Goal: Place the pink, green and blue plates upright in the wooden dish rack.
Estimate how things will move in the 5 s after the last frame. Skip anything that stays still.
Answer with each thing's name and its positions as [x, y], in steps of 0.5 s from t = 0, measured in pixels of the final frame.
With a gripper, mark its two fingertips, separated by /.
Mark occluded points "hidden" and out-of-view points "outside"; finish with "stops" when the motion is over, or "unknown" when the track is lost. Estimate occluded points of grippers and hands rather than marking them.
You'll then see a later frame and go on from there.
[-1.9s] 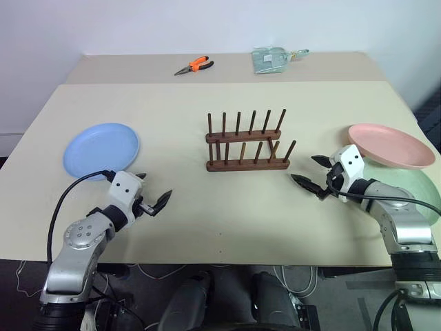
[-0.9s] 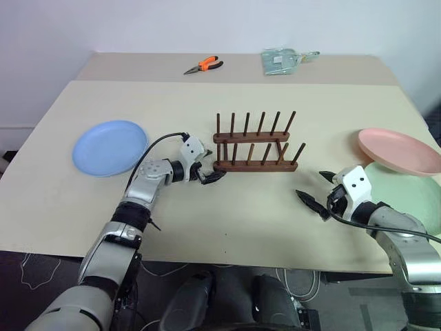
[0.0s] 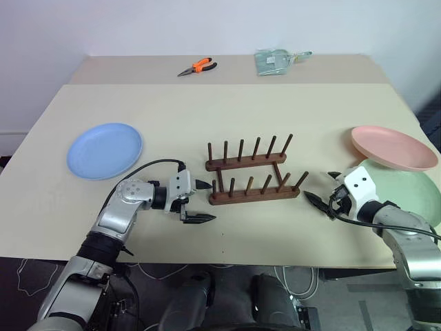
wooden dish rack: [253, 175] [251, 176] [250, 165] [249, 155] [248, 151] stops
pink plate: [394, 148] [391, 146] [390, 146] [388, 146] [388, 145] [384, 122] [338, 91] [307, 90] [298, 116] [294, 125] [290, 126]
left gripper: [212, 186]/[216, 217] [204, 219]/[205, 223] [208, 205]/[209, 208] [211, 191]/[213, 193] [230, 184]/[231, 186] [235, 184]/[237, 186] [224, 179]/[226, 182] [220, 176]/[221, 179] [220, 178]/[222, 180] [222, 178]/[223, 181] [224, 180]/[225, 182]
right gripper: [303, 191]/[327, 172] [297, 208]/[298, 205] [311, 191]/[320, 181] [325, 175]/[341, 157] [362, 162]/[371, 149] [379, 140]/[382, 133] [333, 103]/[337, 101] [300, 96]/[306, 96] [289, 117]/[295, 117] [295, 114]/[323, 111] [329, 170]/[354, 166]

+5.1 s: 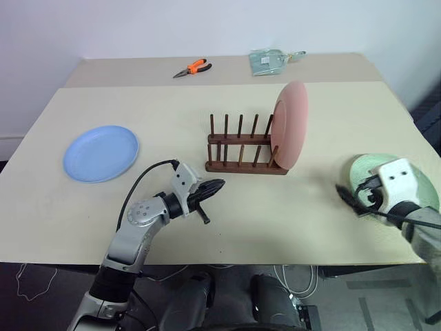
wooden dish rack: [248, 150] [247, 150] [245, 149] [240, 148] stops
pink plate: [289, 126] [289, 125] [286, 125] [291, 128] [293, 128] [294, 128] [291, 130] [300, 130] [301, 129] [299, 129] [297, 129]
green plate: [394, 190] [403, 155] [338, 60] [264, 75] [246, 98] [243, 123] [242, 123] [249, 123] stops
blue plate: [101, 154] [100, 154] [97, 155] [91, 158] [89, 159] [89, 159] [87, 159] [94, 155] [94, 154] [114, 135] [147, 101]
left gripper: [224, 180]/[225, 182] [223, 180]/[225, 182] [203, 167]/[205, 169] [189, 166]/[191, 168] [192, 169]/[194, 171] [193, 171]/[195, 173] [103, 137]/[130, 135] [67, 172]/[80, 174] [55, 172]/[67, 178] [75, 140]/[84, 147] [103, 98]/[109, 103]
right gripper: [336, 185]/[360, 180] [372, 161]/[380, 154] [343, 33]/[348, 31] [271, 47]/[276, 44] [249, 70]/[253, 68] [243, 70]/[247, 68] [225, 88]/[255, 39] [203, 148]/[217, 104] [201, 164]/[211, 121] [197, 155]/[205, 117] [191, 140]/[196, 109]

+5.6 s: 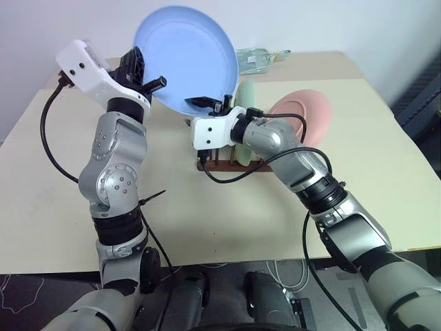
pink plate: [294, 128] [294, 128] [293, 128] [289, 127] [288, 126] [289, 124] [292, 124] [295, 125] [293, 123] [283, 120] [280, 120]
blue plate: [186, 61] [183, 54] [192, 40] [198, 78] [202, 97] [210, 109] [212, 120] stops
left gripper: [136, 46]/[139, 50] [98, 57]/[96, 68] [50, 84]/[45, 107] [123, 162]/[148, 163] [146, 163]/[168, 168] [156, 162]/[178, 170] [165, 163]/[186, 172] [175, 163]/[195, 175] [185, 167]/[204, 180] [172, 166]/[192, 178] [130, 171]/[152, 179]
right gripper: [185, 121]/[185, 100] [183, 97]/[186, 90] [183, 69]/[195, 63] [191, 90]/[204, 87] [194, 100]/[206, 97] [199, 97]/[212, 94] [259, 90]/[276, 89] [338, 87]/[343, 84] [328, 114]/[330, 111] [324, 121]/[326, 117] [317, 152]/[319, 150]

